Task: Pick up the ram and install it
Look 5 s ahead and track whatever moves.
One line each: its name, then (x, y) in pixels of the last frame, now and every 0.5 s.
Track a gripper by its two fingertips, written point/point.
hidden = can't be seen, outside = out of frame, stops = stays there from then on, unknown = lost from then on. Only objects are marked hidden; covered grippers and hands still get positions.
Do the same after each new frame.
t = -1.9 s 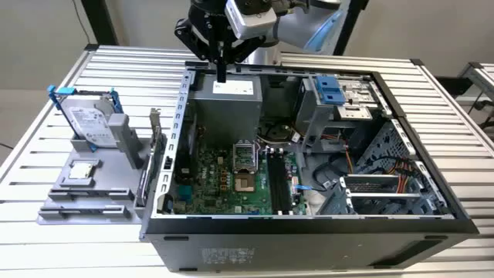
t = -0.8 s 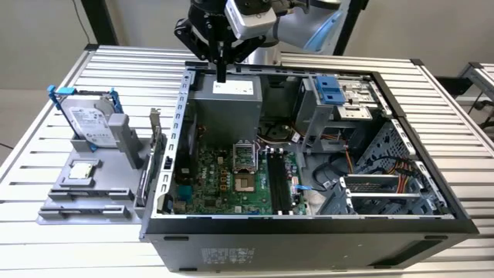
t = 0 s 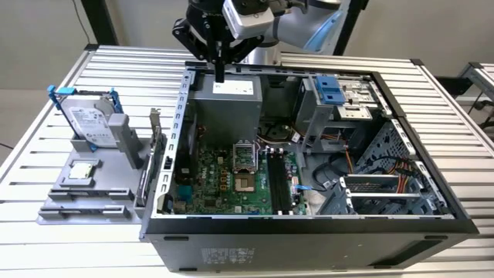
gripper: (221, 79)/(221, 79) (219, 79)/(219, 79) (217, 79)/(217, 79) (215, 79)/(215, 79) (214, 79)/(214, 79) (212, 79)/(212, 79) (210, 79)/(210, 79) (208, 79)/(208, 79) (206, 78)/(206, 78) (203, 78)/(203, 78) (201, 78)/(201, 78)

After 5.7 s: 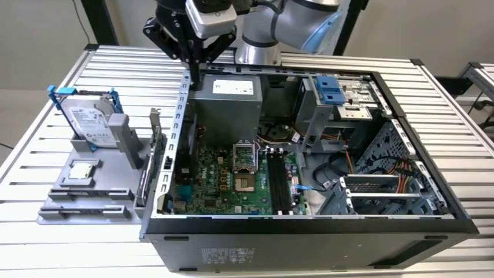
gripper: (197, 78)/(197, 78) (195, 78)/(195, 78) (193, 78)/(193, 78) (190, 78)/(190, 78) (186, 78)/(186, 78) (181, 78)/(181, 78) (175, 78)/(175, 78) (170, 77)/(170, 77) (165, 77)/(165, 77) (162, 77)/(162, 77) (158, 77)/(158, 77)

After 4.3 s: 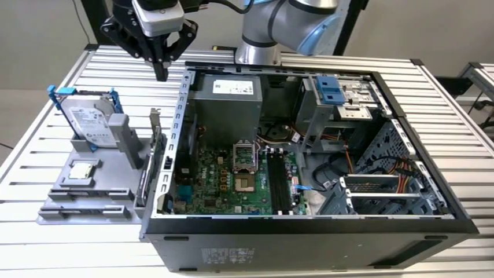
gripper: (163, 77)/(163, 77) (160, 77)/(160, 77) (156, 77)/(156, 77) (152, 77)/(152, 77) (149, 77)/(149, 77) (146, 77)/(146, 77) (143, 77)/(143, 77) (139, 76)/(139, 76) (135, 76)/(135, 76) (130, 76)/(130, 76) (125, 76)/(125, 76)

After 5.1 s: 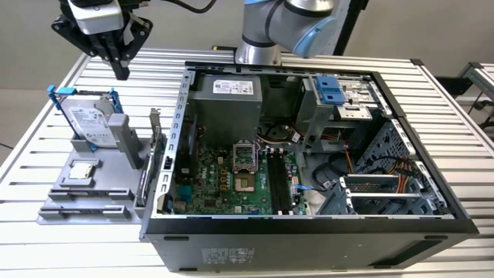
gripper: (124, 76)/(124, 76) (120, 76)/(120, 76) (116, 76)/(116, 76) (112, 76)/(112, 76) (108, 75)/(108, 75) (104, 75)/(104, 75) (99, 75)/(99, 75) (94, 75)/(94, 75) (89, 75)/(89, 75) (84, 75)/(84, 75) (79, 75)/(79, 75)

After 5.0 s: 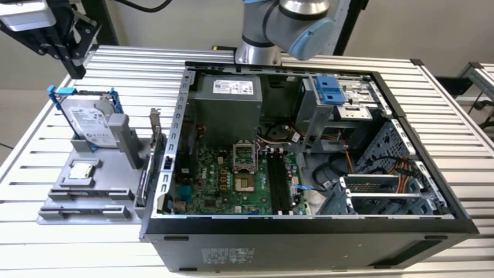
gripper: (79, 75)/(79, 75) (75, 74)/(75, 74) (71, 74)/(71, 74) (70, 74)/(70, 74) (67, 77)/(67, 77) (64, 83)/(64, 83) (62, 86)/(62, 86) (58, 92)/(58, 92) (53, 99)/(53, 99) (49, 105)/(49, 105) (44, 112)/(44, 112)

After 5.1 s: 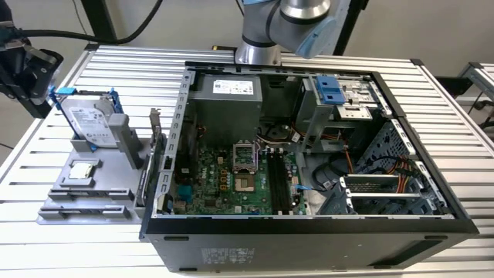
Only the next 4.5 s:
gripper: (44, 113)/(44, 113) (39, 120)/(39, 120) (35, 126)/(35, 126) stops

